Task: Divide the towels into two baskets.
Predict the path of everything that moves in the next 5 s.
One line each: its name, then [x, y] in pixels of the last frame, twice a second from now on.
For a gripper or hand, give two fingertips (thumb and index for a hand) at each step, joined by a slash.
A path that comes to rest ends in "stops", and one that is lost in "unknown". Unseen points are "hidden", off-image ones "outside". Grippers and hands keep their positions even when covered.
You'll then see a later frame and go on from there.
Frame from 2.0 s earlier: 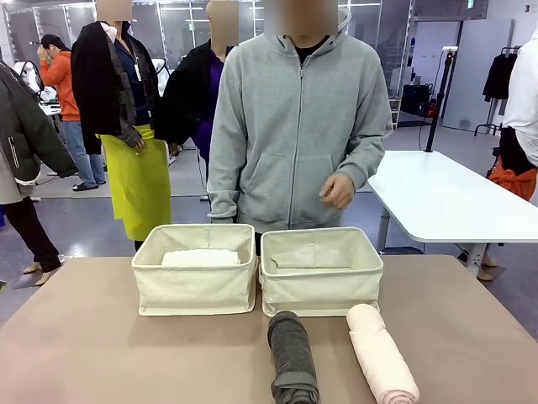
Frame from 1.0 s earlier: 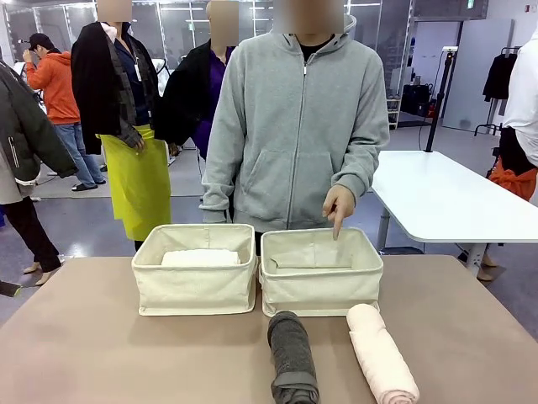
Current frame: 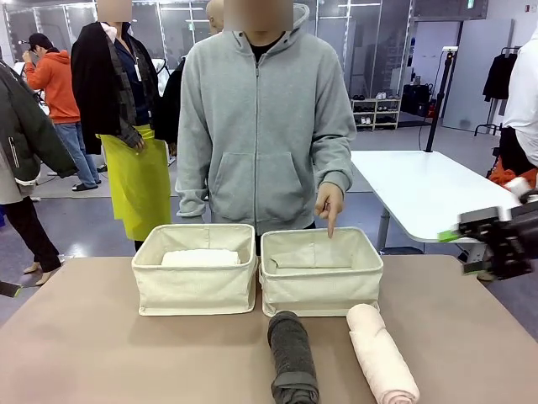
rolled pale pink towel: [382, 355] [382, 355] [383, 355] [383, 357] [384, 358] [384, 357] [383, 357] [390, 340] [402, 312] [401, 287] [382, 267]
robot's right gripper: [462, 269]/[441, 238] [402, 311]/[370, 293] [391, 327]/[356, 315] [386, 333]/[350, 325] [380, 345]/[351, 341] [372, 345]/[359, 344] [374, 345]/[359, 343] [375, 337]/[361, 338] [387, 299]/[381, 308] [377, 288]/[379, 302] [377, 285]/[379, 298]

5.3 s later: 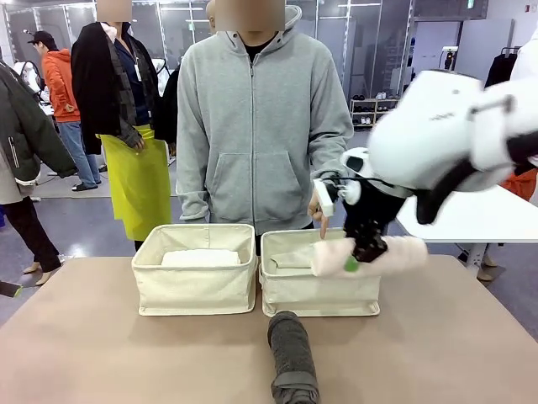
rolled pale pink towel: [370, 256] [329, 238] [317, 242] [312, 251] [310, 263] [309, 270] stops
robot's right gripper: [344, 256]/[348, 268] [307, 235]/[311, 244] [297, 244]/[301, 253] [295, 247]/[300, 260] [295, 243]/[302, 260] [295, 240]/[303, 260] [295, 240]/[303, 260] [294, 240]/[303, 260] [323, 233]/[328, 247] [410, 241]/[426, 237] [483, 251]/[493, 232]

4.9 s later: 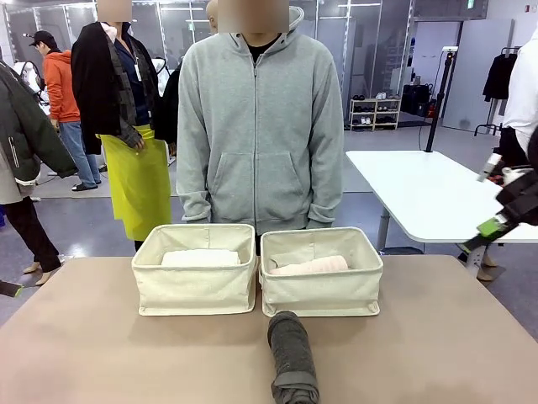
human hand on the left: outside outside [212, 237]/[204, 248] [197, 200]/[187, 218] [205, 213]/[196, 233] [201, 211]/[192, 232] [195, 211]/[187, 232] [190, 213]/[183, 235] stops
robot's right gripper: [466, 249]/[479, 232] outside outside outside outside outside outside [523, 307]/[522, 279] [436, 313]/[419, 286] [371, 329]/[345, 305] [333, 346]/[303, 324]

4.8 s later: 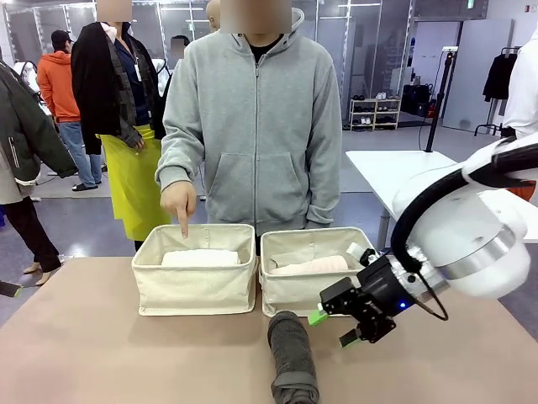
rolled dark gray towel: [293, 360] [293, 360] [293, 360] [293, 360] [293, 361] [293, 361] [293, 358] [292, 342] [291, 321] [292, 317] [264, 283]
robot's right gripper: [343, 346]/[313, 323] [331, 348]/[302, 324] [332, 347]/[302, 324] [315, 352]/[280, 338] [310, 355]/[272, 346] [309, 361]/[269, 357] [298, 364]/[277, 364] [297, 348]/[278, 349] [291, 314]/[272, 315] [292, 318]/[273, 320] [269, 273]/[259, 286]

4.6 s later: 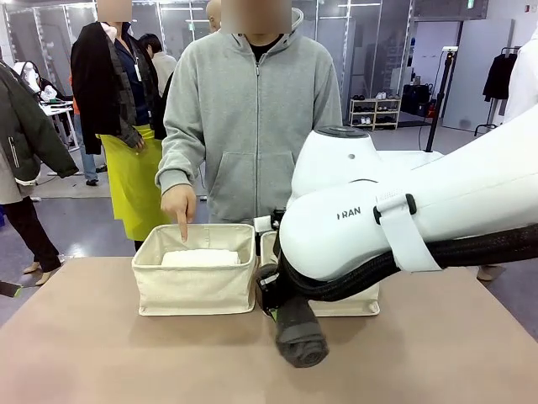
rolled dark gray towel: [293, 316] [257, 275] [221, 234] [208, 225] [204, 227] [202, 237] [200, 248] [198, 254] stops
robot's right gripper: [291, 313]/[273, 318] [263, 259]/[256, 273] [219, 222]/[219, 237] [206, 220]/[205, 234] [206, 222]/[205, 235] [198, 247]/[197, 259] [199, 244]/[197, 269] [197, 236]/[195, 262] stops

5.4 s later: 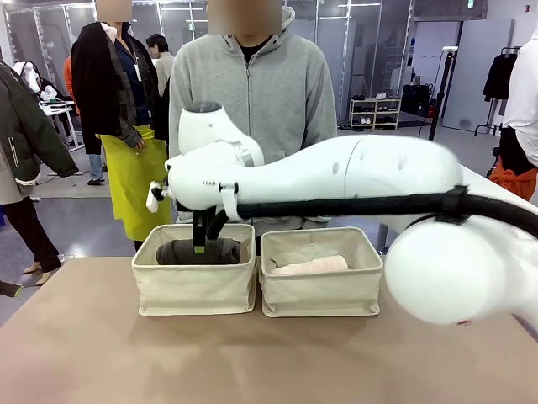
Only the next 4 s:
robot's right gripper: [203, 223]/[199, 248] [246, 213]/[232, 231] [295, 230]/[280, 234] [378, 246]/[366, 232] [481, 280]/[470, 254] outside outside stops

